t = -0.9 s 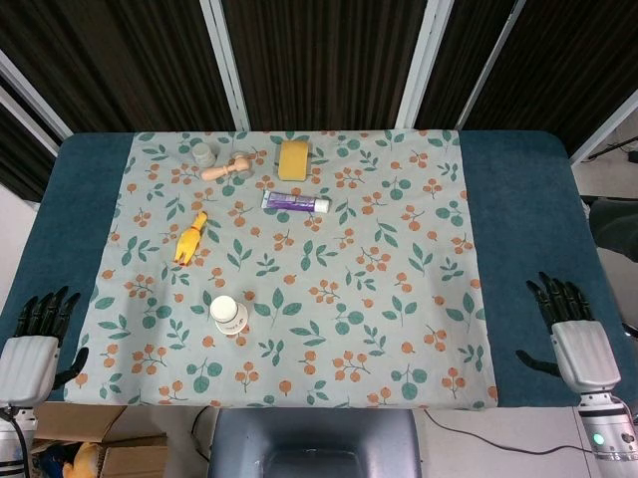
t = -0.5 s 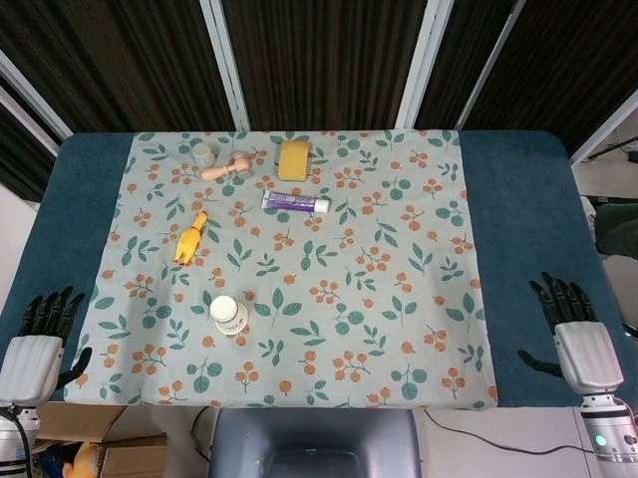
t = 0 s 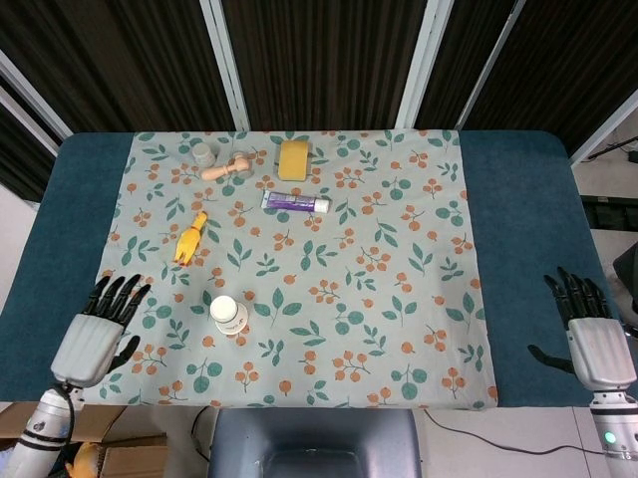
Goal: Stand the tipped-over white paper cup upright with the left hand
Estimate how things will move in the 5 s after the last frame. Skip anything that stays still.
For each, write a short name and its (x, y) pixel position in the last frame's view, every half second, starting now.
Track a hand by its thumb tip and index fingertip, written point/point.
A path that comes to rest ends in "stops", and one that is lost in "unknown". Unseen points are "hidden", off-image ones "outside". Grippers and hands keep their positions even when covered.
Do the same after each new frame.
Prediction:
white paper cup: (229, 315) (229, 315) (229, 315) (229, 315) (230, 315) (241, 312) (241, 311) (241, 306) (245, 301) stops
left robot hand: (137, 338)/(149, 286) (203, 336)/(229, 293) (222, 332)/(246, 296) (224, 332)/(245, 303) (227, 331)/(246, 307) (232, 322)/(244, 299) (228, 317)/(237, 296) (226, 323)/(236, 289) (234, 328)/(248, 282) (248, 323)/(265, 278) (252, 318)/(268, 278)
right robot hand: (529, 348)/(545, 277) (536, 349)/(553, 278) (540, 350)/(559, 279) (541, 350)/(559, 279) (541, 350)/(558, 279) (538, 349)/(554, 278) (534, 349)/(550, 278) stops

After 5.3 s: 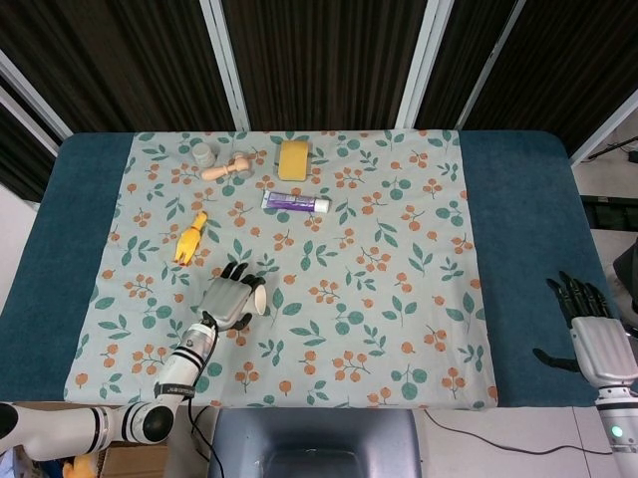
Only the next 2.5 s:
white paper cup: (244, 298) (254, 295) (238, 282) (228, 283) stops
left robot hand: (250, 316)/(264, 282) (259, 307)/(268, 279) (243, 293)/(241, 257) (234, 294)/(222, 250) (213, 299)/(202, 250) (169, 308)/(167, 256)
right robot hand: (534, 351)/(547, 280) (534, 351)/(547, 280) (528, 353)/(539, 281) (527, 352)/(538, 280) (535, 350)/(550, 279) (549, 348)/(570, 277)

